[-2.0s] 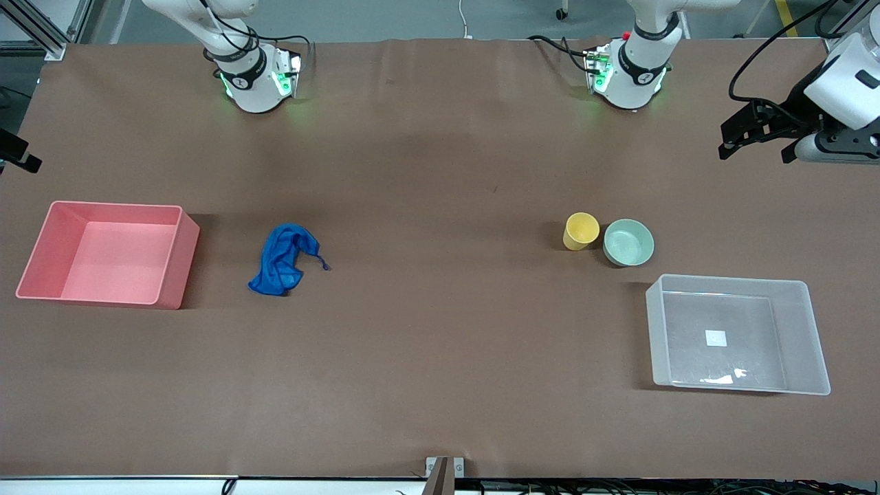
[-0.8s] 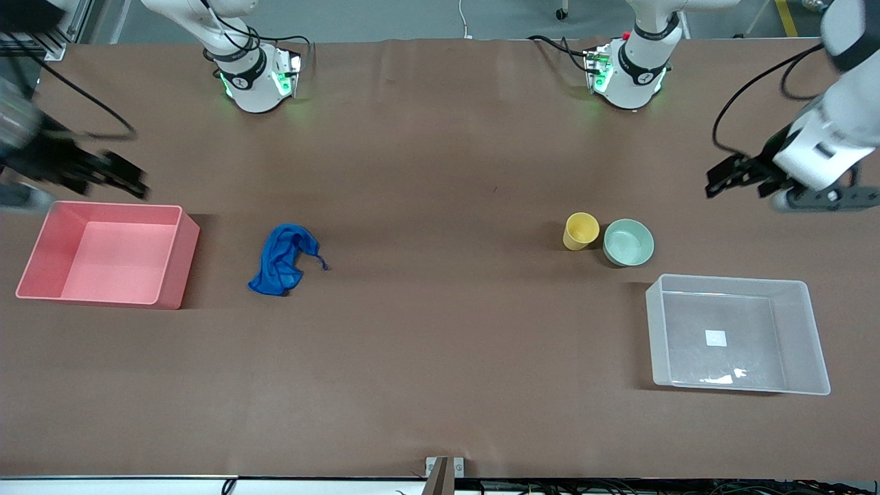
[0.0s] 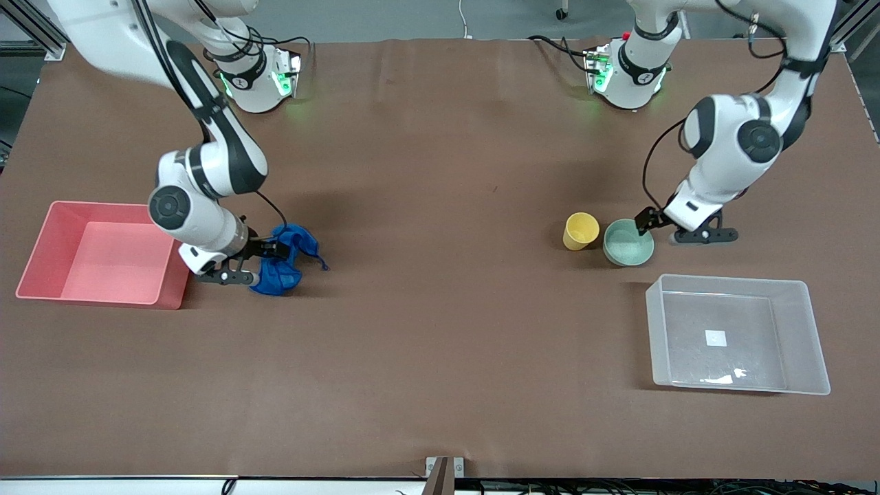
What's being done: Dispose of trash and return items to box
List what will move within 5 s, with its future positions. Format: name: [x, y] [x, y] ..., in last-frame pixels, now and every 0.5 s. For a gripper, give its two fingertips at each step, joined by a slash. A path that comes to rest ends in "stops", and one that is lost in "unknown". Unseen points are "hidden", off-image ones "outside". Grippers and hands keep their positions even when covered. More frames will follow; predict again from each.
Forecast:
blue cloth: [285, 260] [285, 260] [286, 259] [239, 245] [106, 233] [111, 245] [122, 253] [129, 255] stops
green bowl: [628, 243] [628, 243] [628, 246] [647, 221] [710, 264] [727, 305] [727, 328] [716, 333] [708, 337] stops
robot's left gripper: [642, 232]/[679, 231] [630, 246]/[658, 246] [643, 251]/[646, 251] [667, 226]/[668, 226] [732, 267]/[734, 267] [745, 327]/[746, 327] [746, 334]/[748, 334] [728, 341]/[734, 341] [743, 336]/[774, 342] [743, 256]/[792, 266] [646, 215]/[688, 224]
robot's right gripper: [247, 255]/[283, 256] [260, 260]/[287, 261] [272, 264]/[276, 264] [224, 249]/[229, 250] [79, 237]/[84, 238] [74, 256]/[79, 256] [100, 255]/[118, 254] [46, 255]/[93, 256] [3, 210]/[61, 219] outside/[26, 160] outside/[34, 165]

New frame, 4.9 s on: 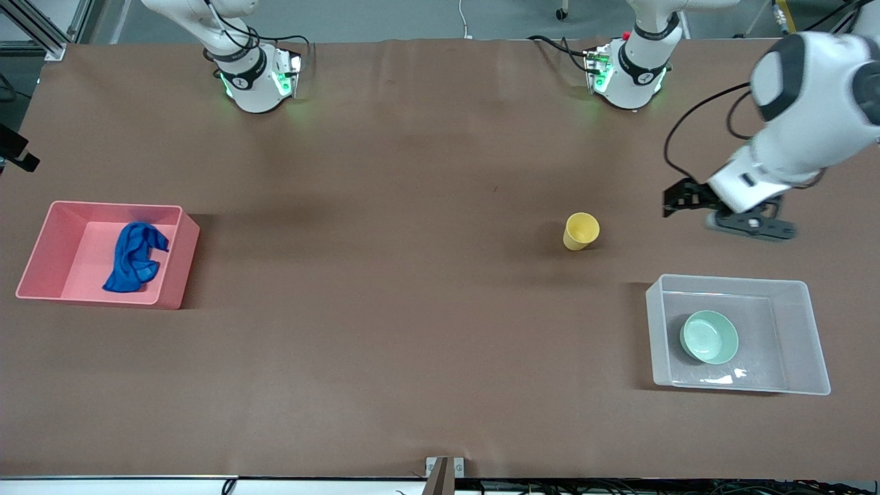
yellow cup: [580, 231] [580, 231] [580, 231] [579, 227] [610, 241] [706, 295] [725, 315] [725, 322] [723, 328] stops
robot's left gripper: [664, 214]/[709, 223] [600, 221]/[638, 229] [583, 227]/[611, 233] [590, 230]/[593, 231] [621, 245]/[622, 245] [723, 297]/[724, 297] [743, 321]/[744, 321] [730, 329]/[734, 330] [746, 339]/[779, 344] [775, 244]/[833, 255] [747, 162]/[808, 168]

